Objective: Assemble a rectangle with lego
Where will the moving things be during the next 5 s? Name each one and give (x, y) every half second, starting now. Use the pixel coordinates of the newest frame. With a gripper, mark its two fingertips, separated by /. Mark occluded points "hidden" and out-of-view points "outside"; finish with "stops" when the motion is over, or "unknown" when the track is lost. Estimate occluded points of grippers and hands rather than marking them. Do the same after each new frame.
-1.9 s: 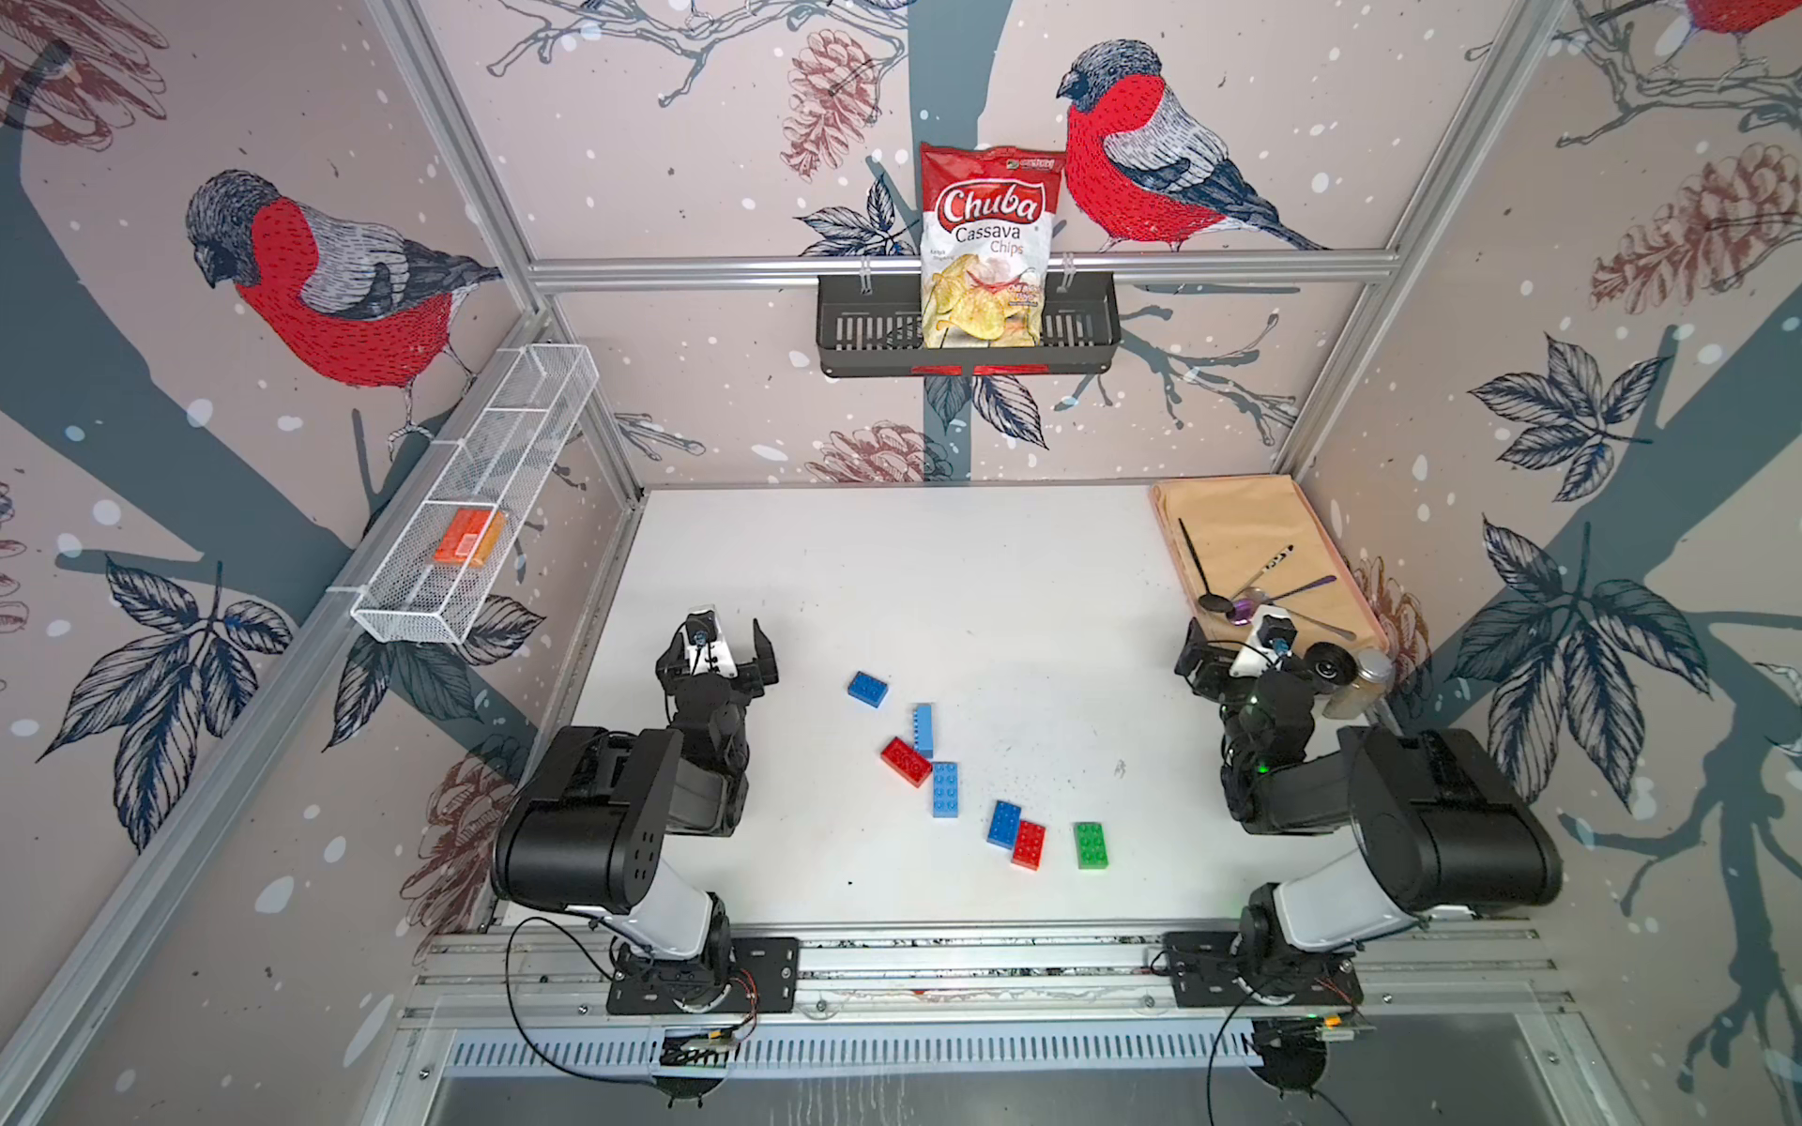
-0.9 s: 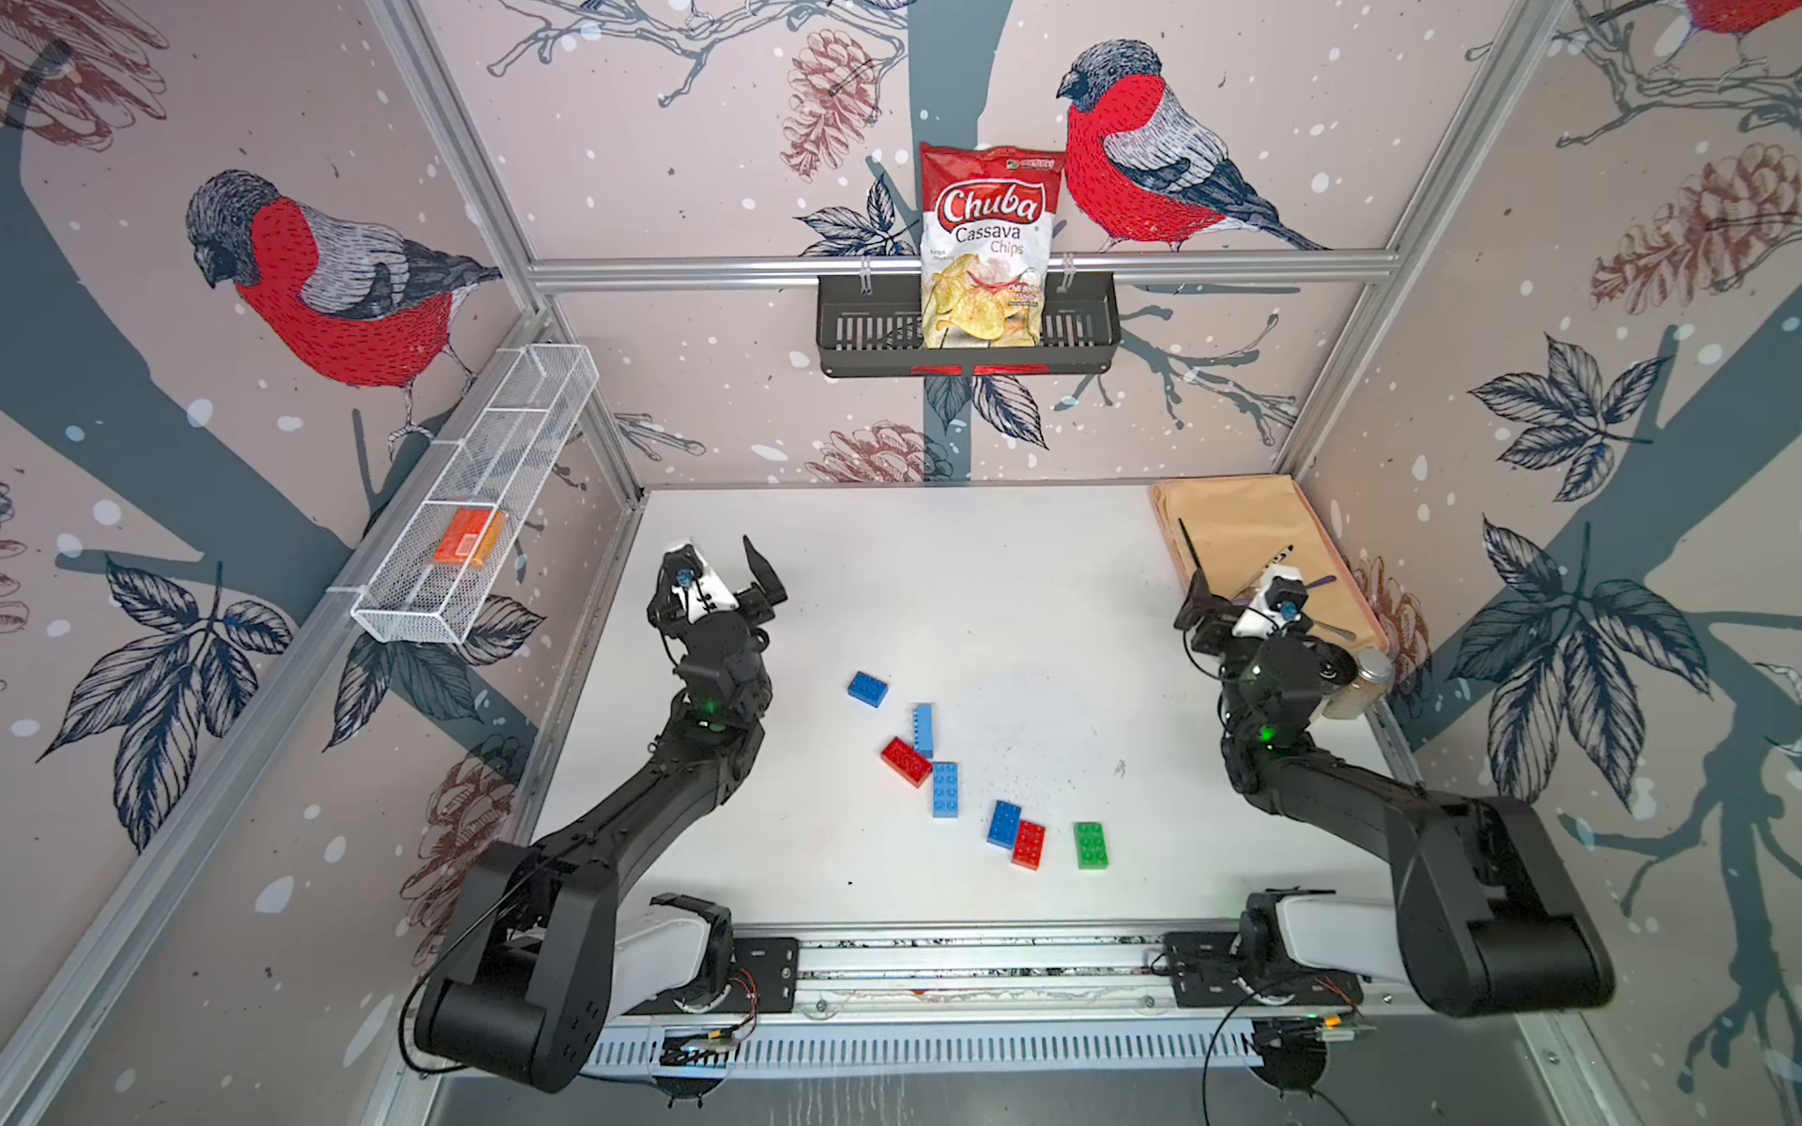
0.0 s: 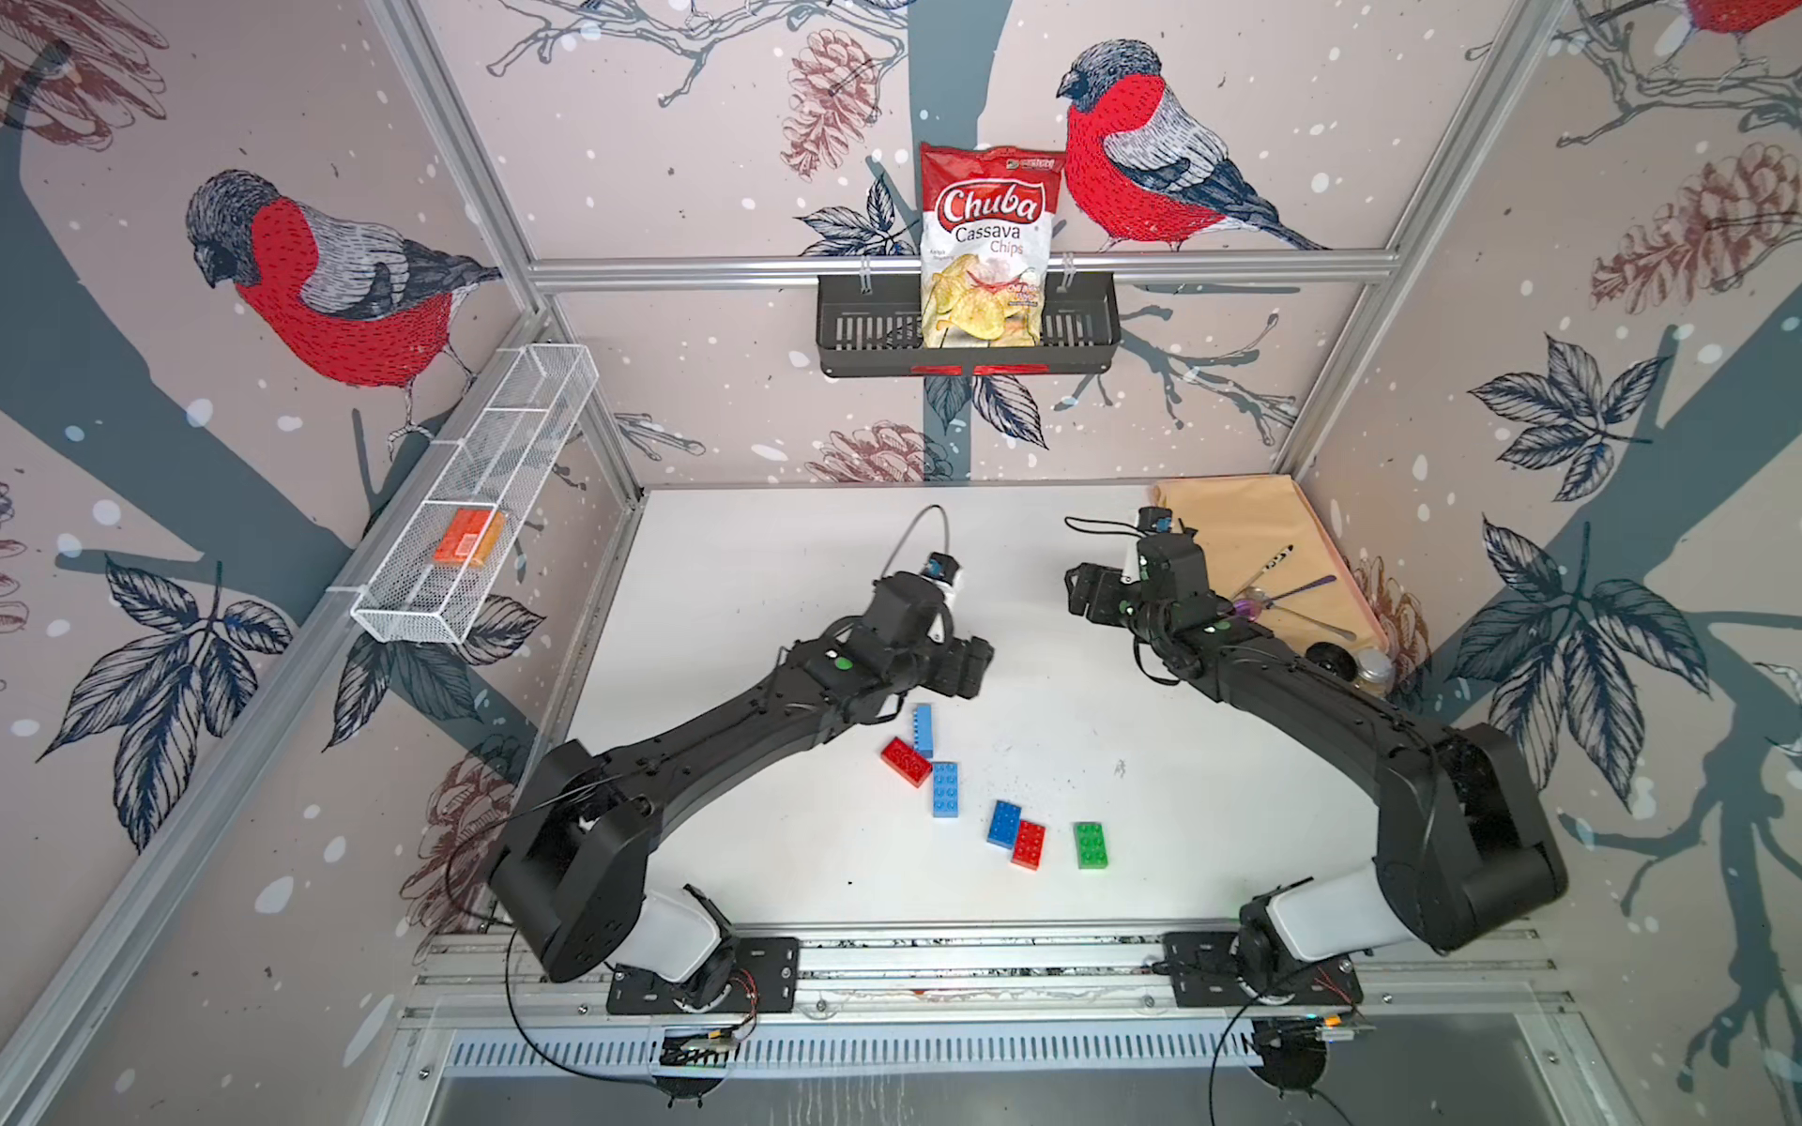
light blue lego brick: (924, 726) hidden (924, 726) hidden hidden hidden (921, 653) stops
robot's left gripper: (935, 635)/(992, 655) (968, 731)/(1022, 763) (911, 701)/(942, 701) (905, 730)/(933, 730) (916, 711)/(928, 711) (914, 663)/(925, 669) (904, 645)/(912, 652) (911, 645)/(919, 652) (915, 647)/(928, 657) stops
robot's right gripper: (1069, 575)/(1121, 585) (1108, 597)/(1160, 616) (1084, 610)/(1132, 625) stops

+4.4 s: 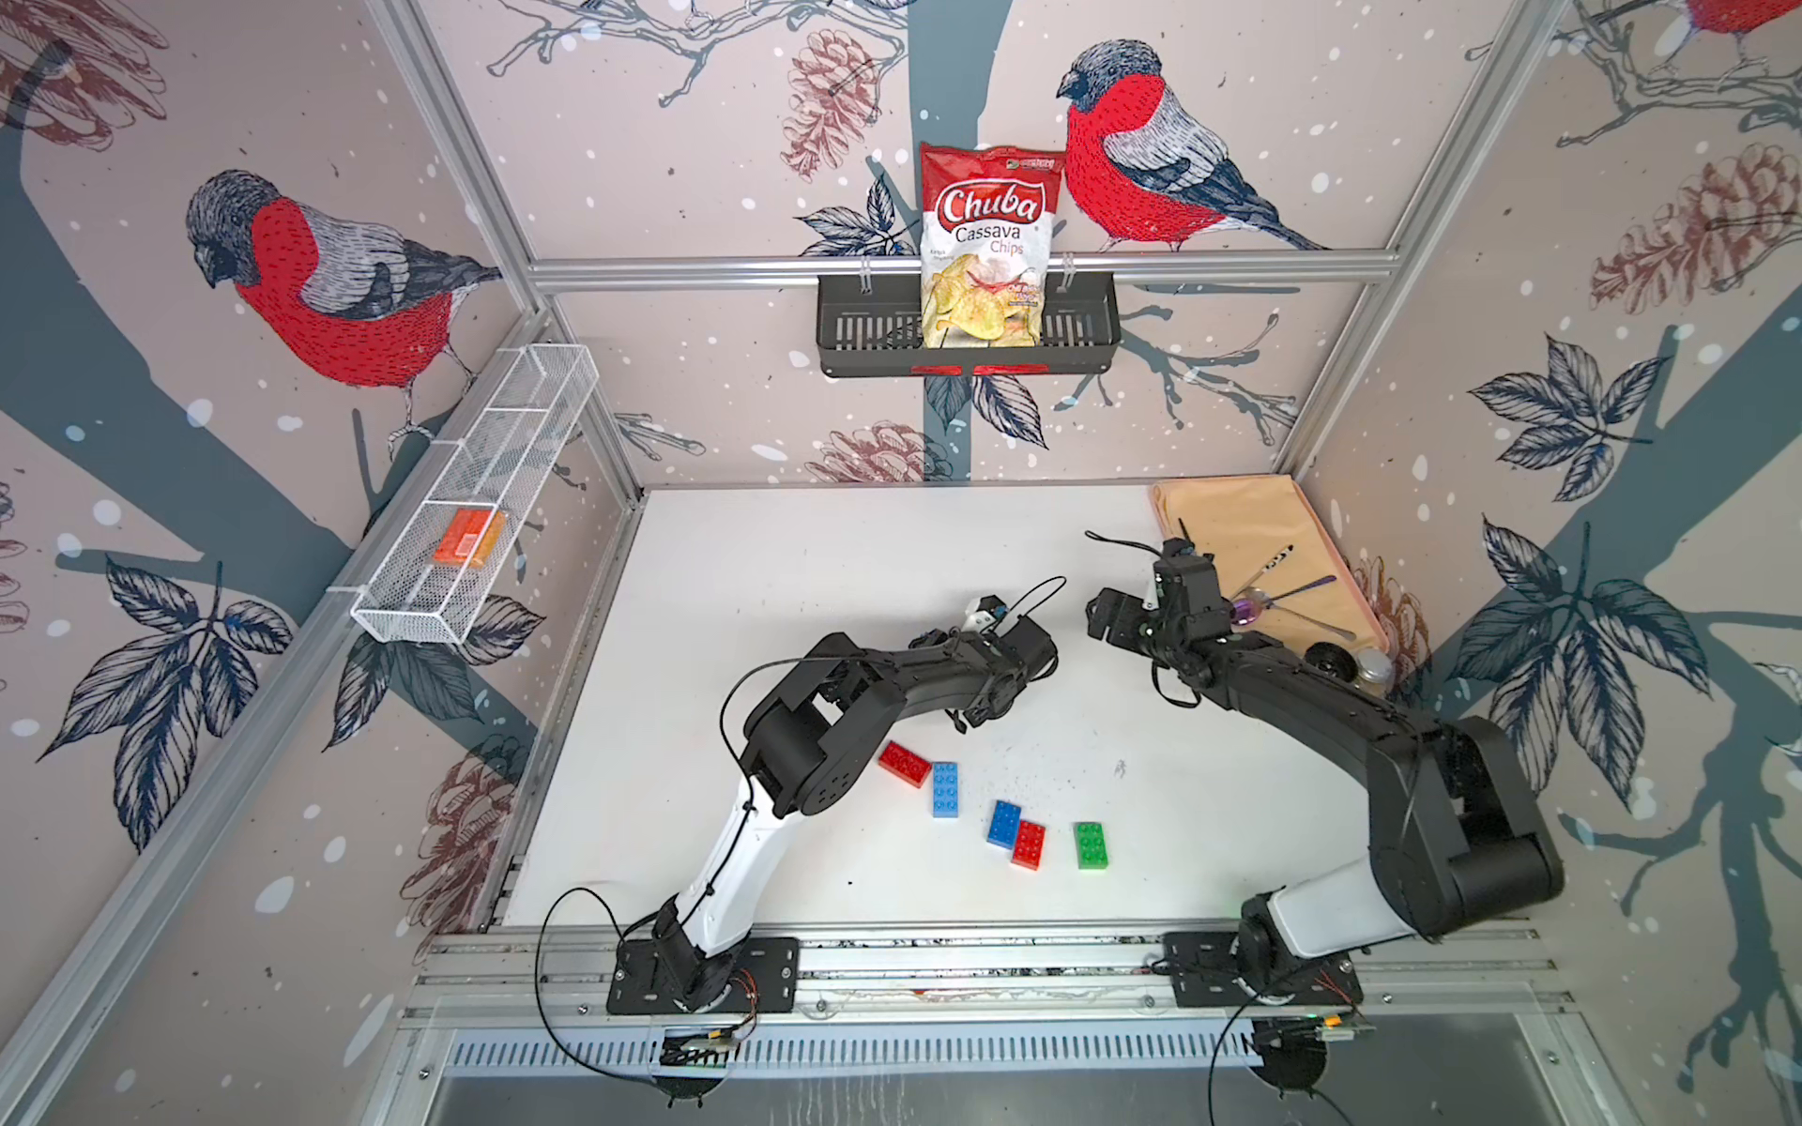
robot's left gripper: (914, 644)/(935, 660) (917, 650)/(936, 662) (864, 627)/(918, 632) (800, 666)/(847, 647) (785, 675)/(830, 655) stops
robot's right gripper: (1088, 607)/(1141, 626) (1086, 607)/(1139, 624) (1061, 600)/(1117, 610) (923, 635)/(968, 595) (913, 679)/(940, 628) (910, 679)/(936, 630) (906, 670)/(927, 633) (908, 677)/(933, 637) (905, 662)/(928, 630) (922, 680)/(953, 650) (915, 639)/(954, 622)

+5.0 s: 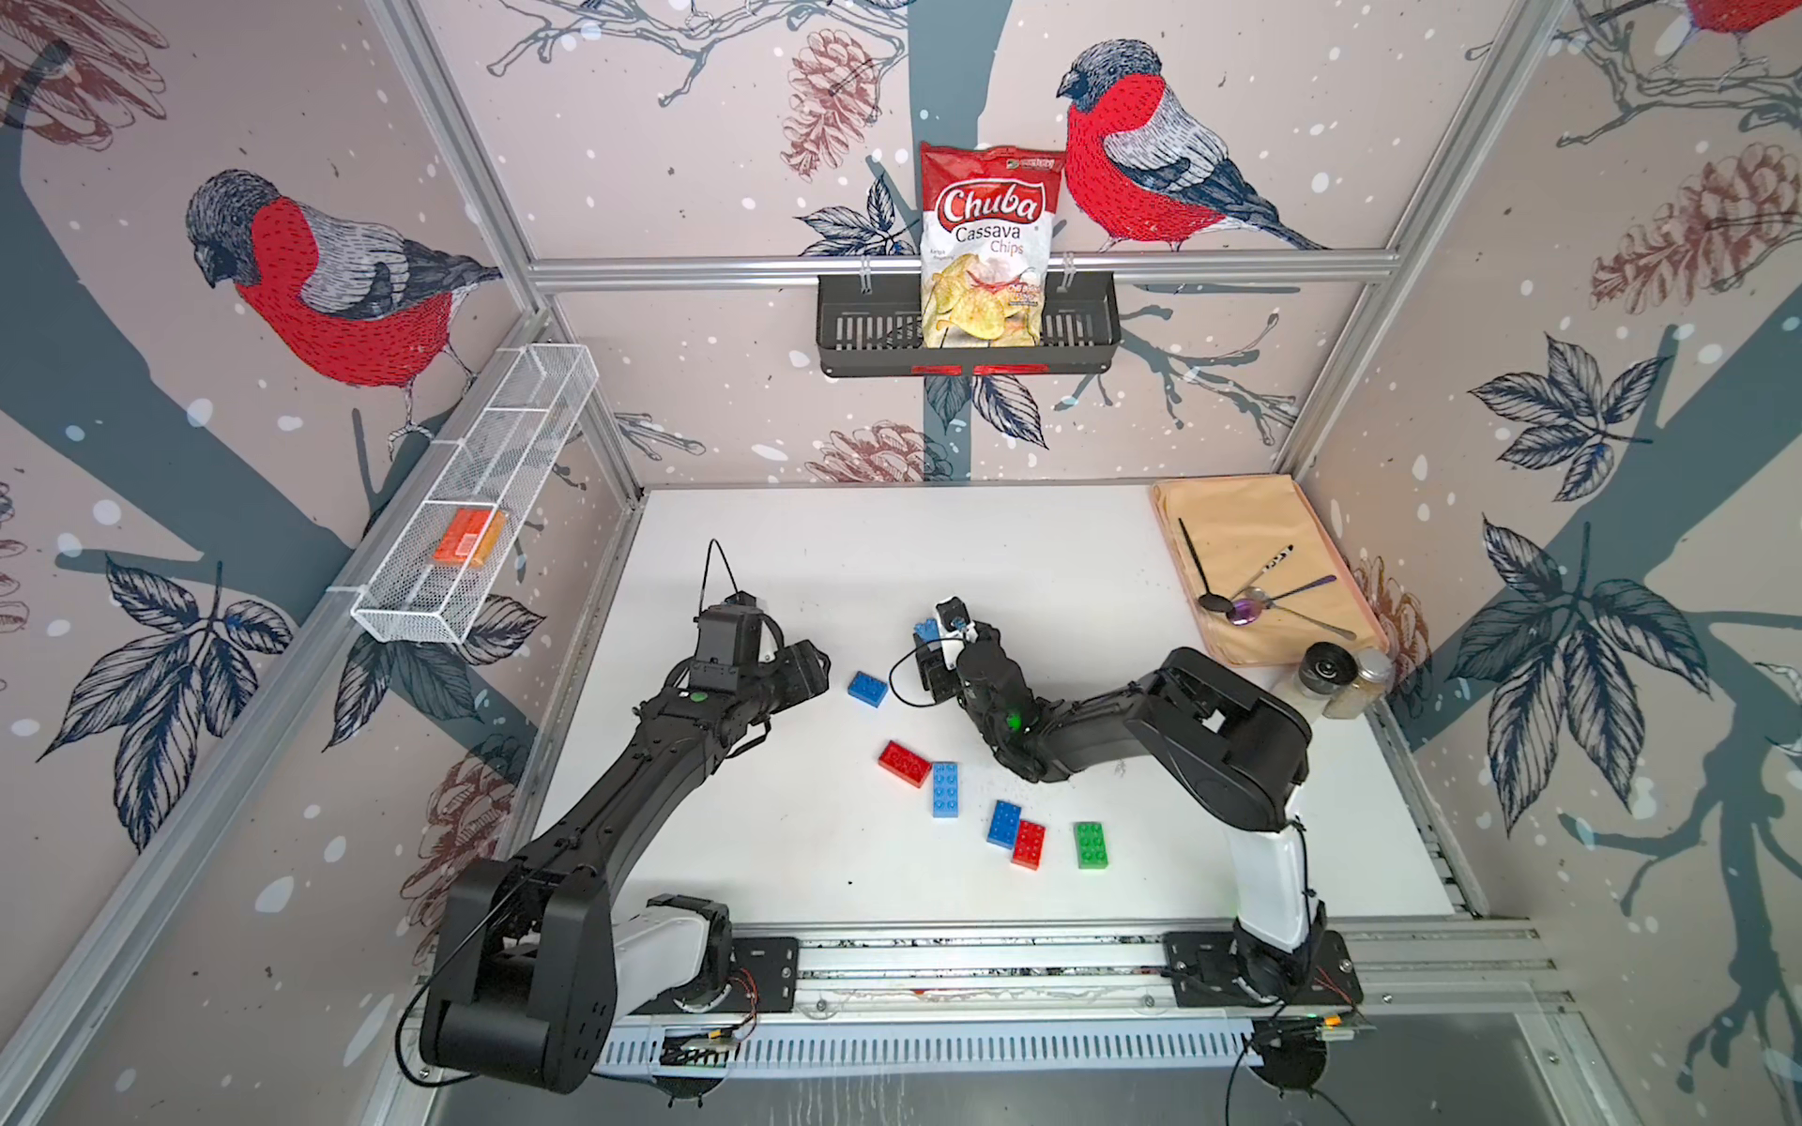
robot's left gripper: (783, 681)/(828, 662) (785, 684)/(829, 664) (781, 681)/(826, 662) (805, 657)/(867, 645) (858, 610)/(913, 600) (905, 616)/(962, 606) (898, 622)/(950, 617) (912, 616)/(948, 614) (910, 610)/(950, 611) (912, 589)/(942, 584) (939, 605)/(959, 601)
robot's right gripper: (916, 637)/(956, 620) (919, 645)/(958, 632) (916, 656)/(961, 641) (928, 610)/(986, 593) (1010, 581)/(1067, 578) (1030, 596)/(1085, 596) (1023, 598)/(1076, 598) (1020, 600)/(1071, 600) (1034, 604)/(1080, 605) (1021, 661)/(1053, 627) (964, 660)/(986, 600)

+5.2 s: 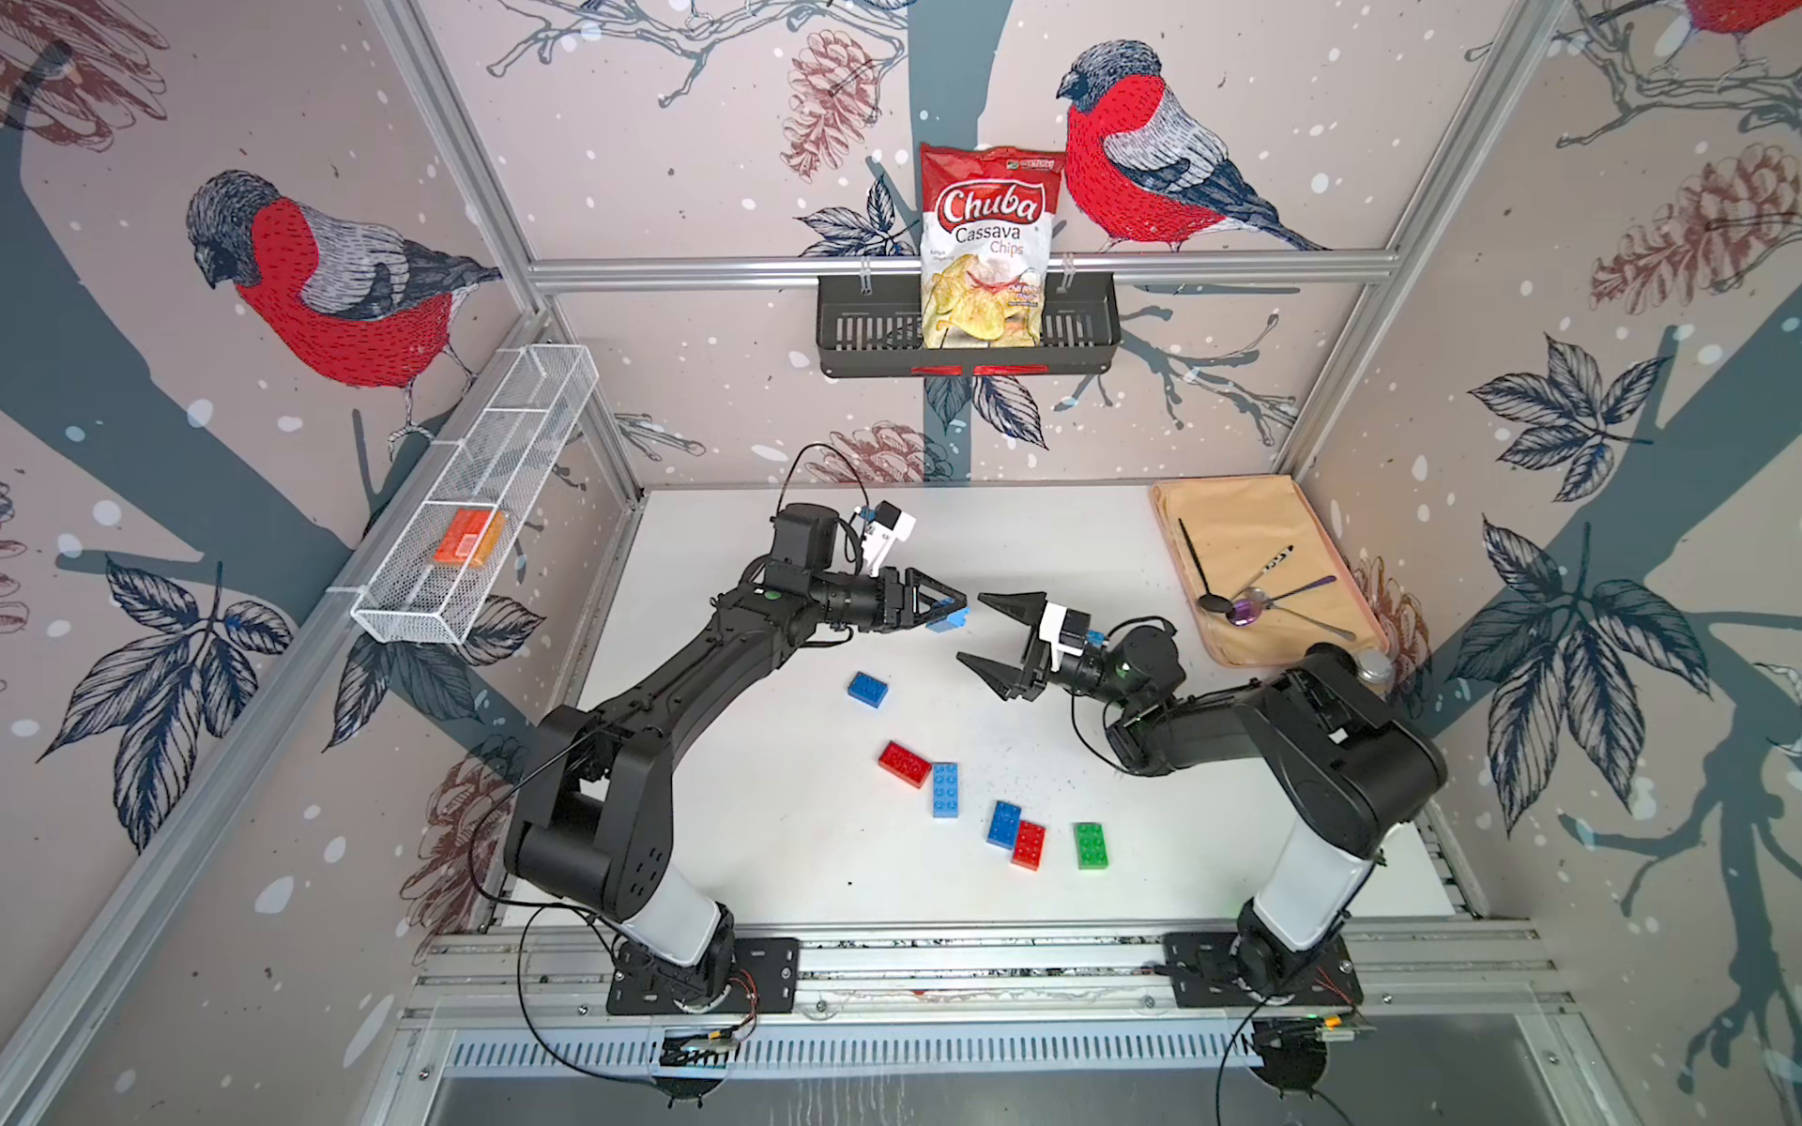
light blue lego brick: (946, 616) (954, 621) (960, 622) (964, 614) (986, 577) hidden (1036, 704) stops
robot's left gripper: (944, 608)/(963, 603) (953, 612)/(972, 607) (955, 616)/(974, 608) (930, 594)/(964, 586) (815, 553)/(879, 548) (842, 582)/(914, 605) (836, 585)/(907, 609) (847, 596)/(915, 609) (871, 673)/(918, 644) (867, 709)/(893, 668) (858, 708)/(877, 675)
robot's right gripper: (959, 655)/(978, 600) (947, 645)/(960, 605) (948, 635)/(956, 611) (954, 633)/(963, 611) (970, 591)/(985, 577) (1015, 674)/(1035, 669) (1024, 710)/(1052, 704) (1029, 673)/(1066, 667) (1070, 637)/(1108, 636) (1057, 642)/(1090, 640) (1054, 645)/(1086, 642)

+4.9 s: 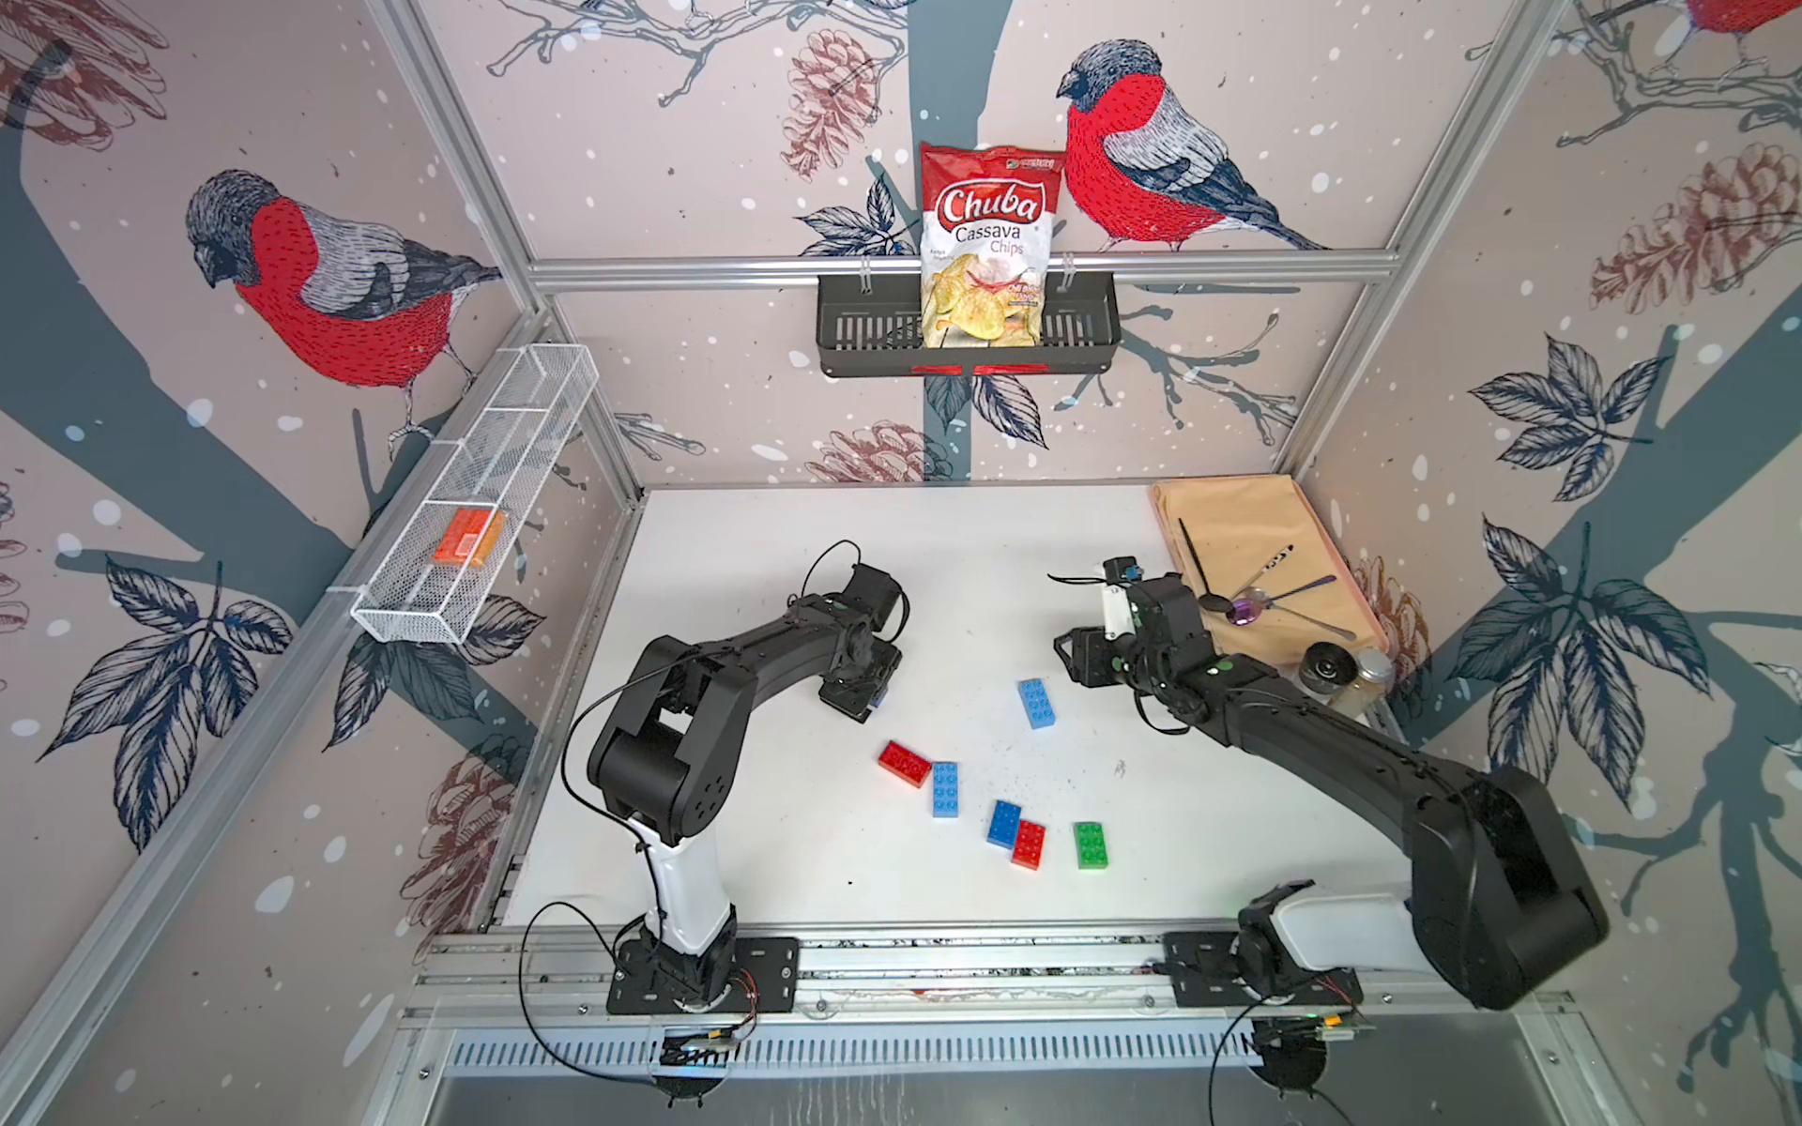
dark blue lego brick: (867, 687) (882, 681) hidden (1005, 676) (1002, 683) (998, 693) (997, 695) (997, 695) hidden hidden hidden
robot's left gripper: (862, 711)/(883, 674) (864, 692)/(873, 679) (978, 642)/(997, 638) (995, 659)/(1015, 656) (986, 699)/(1004, 693) (953, 691)/(1008, 672) (814, 611)/(870, 599) (803, 617)/(855, 611) (820, 621)/(870, 617) (840, 625)/(890, 625) (877, 630)/(926, 639)
robot's right gripper: (1055, 644)/(1087, 642) (1051, 642)/(1083, 639) (1071, 652)/(1102, 654) (1090, 674)/(1123, 679) (1121, 657)/(1156, 668) (1097, 632)/(1134, 639) (987, 668)/(1021, 660) (973, 693)/(1008, 680) (982, 697)/(1009, 688) (1005, 664)/(1026, 659) (1021, 678)/(1042, 674)

